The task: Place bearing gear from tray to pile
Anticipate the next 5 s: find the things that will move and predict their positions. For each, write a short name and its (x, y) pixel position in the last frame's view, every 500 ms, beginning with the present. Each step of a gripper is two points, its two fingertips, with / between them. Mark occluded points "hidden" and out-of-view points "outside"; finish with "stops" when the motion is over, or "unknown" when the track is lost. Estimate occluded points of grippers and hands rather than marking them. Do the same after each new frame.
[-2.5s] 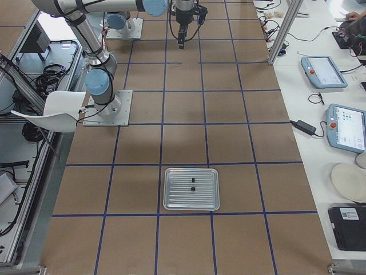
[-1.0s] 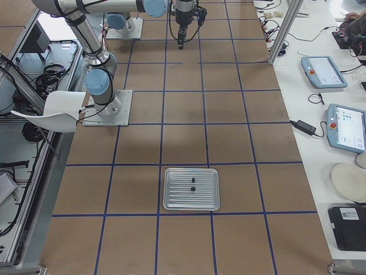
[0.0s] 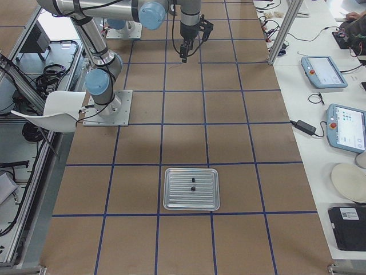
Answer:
robot's right gripper: (190, 50)/(184, 62) (191, 67)/(186, 80) (189, 95)/(186, 112) (188, 131)/(187, 149) (189, 156)/(189, 174) (190, 167)/(190, 186) (186, 170)/(192, 187) (183, 173)/(196, 186) (187, 180)/(202, 187) (187, 179)/(201, 184) (188, 180)/(199, 184)

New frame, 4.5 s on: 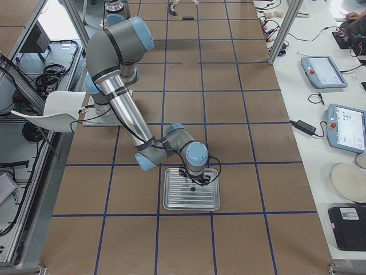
small black bearing gear: hidden hidden hidden hidden (214, 111) (209, 93) (204, 72) (199, 59) (195, 57) hidden hidden
robot's left gripper: outside outside outside outside outside outside outside outside outside outside (198, 7)/(199, 14)
robot's right gripper: (187, 179)/(201, 184) (188, 180)/(198, 183) (191, 180)/(193, 181) (199, 152)/(201, 154) (212, 115)/(213, 117) (211, 82)/(212, 84) (203, 64)/(203, 65) (197, 57)/(198, 58) (194, 53)/(194, 55) (198, 47)/(200, 57) (211, 59)/(210, 71)

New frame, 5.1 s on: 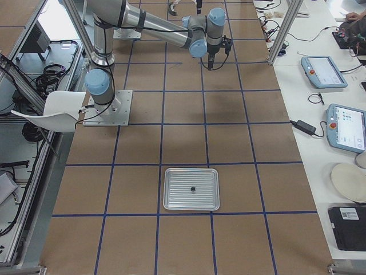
small black bearing gear: hidden hidden (194, 56) (194, 56) (194, 56) (195, 51) (198, 36) (201, 21) (198, 10) stops
robot's left gripper: (198, 11)/(198, 18) (197, 32)/(197, 40) (197, 45)/(197, 53) (194, 49)/(194, 58) (195, 50)/(195, 57) (195, 54)/(195, 56) (200, 46)/(200, 48) (201, 21)/(201, 23) (197, 7)/(197, 9) (194, 7)/(194, 9) (192, 9)/(192, 12)
robot's right gripper: (212, 61)/(210, 73) (214, 89)/(211, 103) (205, 120)/(203, 136) (198, 149)/(197, 167) (193, 169)/(191, 188) (195, 181)/(194, 197) (195, 184)/(194, 195) (194, 184)/(193, 195) (194, 186)/(193, 194) (192, 186)/(191, 191) (201, 164)/(200, 169)

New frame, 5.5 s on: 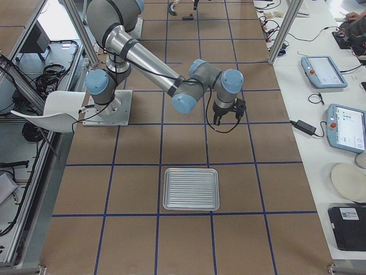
small black bearing gear: (216, 124) (209, 101) (201, 78) (194, 55) (189, 55) (186, 58) (186, 58) (186, 58) (187, 58) (188, 57) hidden
robot's left gripper: (196, 4)/(194, 10) outside/(199, 3) outside/(200, 3) outside outside/(196, 0) outside/(196, 6) (191, 25)/(193, 33) (187, 46)/(188, 54) (187, 53)/(188, 60) (188, 56)/(188, 58) (196, 39)/(196, 41)
robot's right gripper: (216, 120)/(215, 124) (216, 79)/(215, 82) (208, 55)/(207, 58) (195, 52)/(194, 55) (190, 51)/(188, 56) (199, 46)/(195, 57) (206, 54)/(203, 66) (201, 52)/(196, 64) (198, 47)/(194, 58) stops

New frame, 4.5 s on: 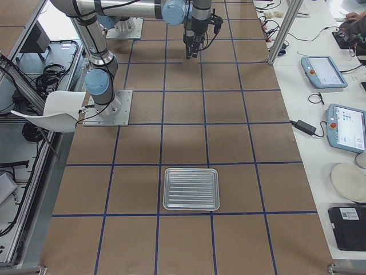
robot's left gripper: (188, 55)/(189, 58) (196, 38)/(196, 40) (197, 20)/(197, 22) (193, 11)/(193, 12) (193, 8)/(193, 10) (192, 8)/(192, 10) (195, 0)/(194, 7) outside outside outside outside

